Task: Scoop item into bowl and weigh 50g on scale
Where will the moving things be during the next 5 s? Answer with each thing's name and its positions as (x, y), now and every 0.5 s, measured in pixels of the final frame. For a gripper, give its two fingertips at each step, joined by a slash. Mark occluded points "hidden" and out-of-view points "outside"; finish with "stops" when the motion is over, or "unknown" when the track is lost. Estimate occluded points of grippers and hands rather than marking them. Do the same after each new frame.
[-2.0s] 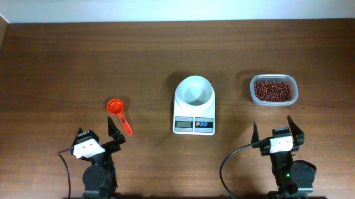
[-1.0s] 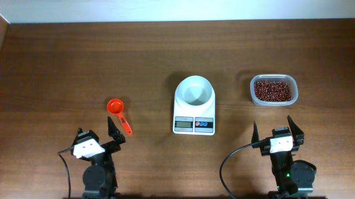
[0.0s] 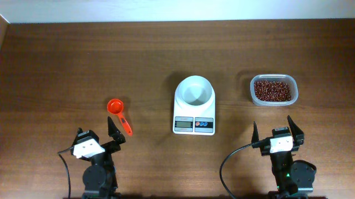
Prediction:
robot's left gripper: (81, 129)/(109, 118) (81, 129)/(109, 118) (81, 129)/(109, 118) (81, 129)/(109, 118) (81, 129)/(109, 118) (75, 127)/(103, 114) (44, 114)/(84, 107) (107, 70)/(138, 73) (126, 68)/(152, 69) stops

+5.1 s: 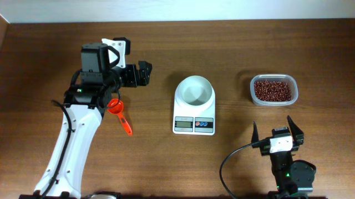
orange measuring scoop: (119, 114) (119, 114) (119, 114) (119, 114) (119, 114) (119, 114) (119, 114) (120, 114) (122, 113) (128, 105) (133, 97)
robot's left gripper: (125, 66)/(151, 66) (121, 71)/(147, 67) (121, 73)/(147, 69) (121, 76)/(147, 72) (117, 113)/(131, 107) (114, 124)/(126, 117) (119, 120)/(125, 117) (122, 119)/(127, 117) (116, 121)/(134, 114) (123, 119)/(127, 118) (126, 96)/(129, 94)

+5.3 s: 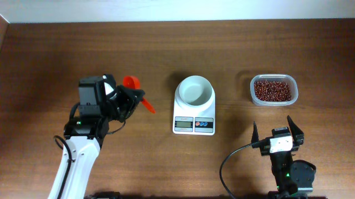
orange measuring scoop: (137, 92) (141, 98) (142, 103) (144, 100) (147, 100) (147, 100) (150, 101) (154, 101) (157, 100) (159, 99) (160, 98)
robot's left gripper: (140, 95)/(142, 92) (144, 103)/(146, 100) (145, 109)/(147, 106) (149, 103)/(150, 100) (151, 104)/(152, 101) (151, 105)/(152, 101) (155, 106)/(156, 102) (159, 103)/(159, 99) (163, 104)/(163, 99) (165, 103)/(165, 98) (165, 102)/(165, 98)
robot's right gripper: (256, 123)/(287, 117) (256, 123)/(287, 117) (253, 123)/(283, 116) (252, 122)/(281, 114) (252, 106)/(279, 99) (222, 103)/(240, 103) (161, 110)/(179, 104) (157, 106)/(170, 105) (159, 105)/(168, 104) (164, 105)/(164, 105) (164, 103)/(164, 103)

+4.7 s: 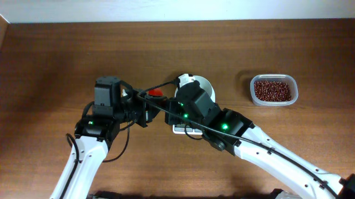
orange measuring scoop: (159, 98) (160, 98) (199, 90) (277, 84) (285, 87) stops
robot's left gripper: (165, 103)/(165, 98) (165, 102)/(165, 97) (154, 97)/(166, 80) (132, 79)/(157, 73) (138, 85)/(164, 83) (143, 87)/(168, 86) (142, 87)/(168, 86) (142, 87)/(168, 86) (140, 88)/(166, 86) (142, 90)/(166, 89) (148, 87)/(166, 89)
robot's right gripper: (163, 104)/(165, 104) (164, 103)/(164, 103) (198, 95)/(198, 95) (282, 82)/(282, 82) (285, 84)/(285, 84) (282, 86)/(283, 86) (279, 90)/(287, 91) (278, 85)/(294, 87) (289, 82)/(303, 85) (279, 87)/(288, 88) (279, 86)/(279, 86)

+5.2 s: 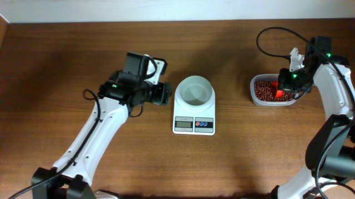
orange measuring scoop: (283, 88) (285, 86) (283, 86) (280, 88) (280, 90) (281, 90) (280, 90) (279, 90) (278, 90) (273, 98) (271, 100)
robot's left gripper: (154, 88)/(171, 92) (178, 94)/(178, 94) (175, 93)/(175, 93) (194, 112)/(208, 135) (197, 121)/(206, 143) stops
robot's right gripper: (279, 87)/(279, 87) (279, 87)/(279, 87) (287, 87)/(287, 87) (274, 84)/(300, 88) (274, 84)/(300, 88) (265, 79)/(289, 84) (266, 75)/(288, 86) (266, 73)/(286, 89) (272, 78)/(279, 84) (270, 93)/(279, 101) (258, 110)/(266, 116)

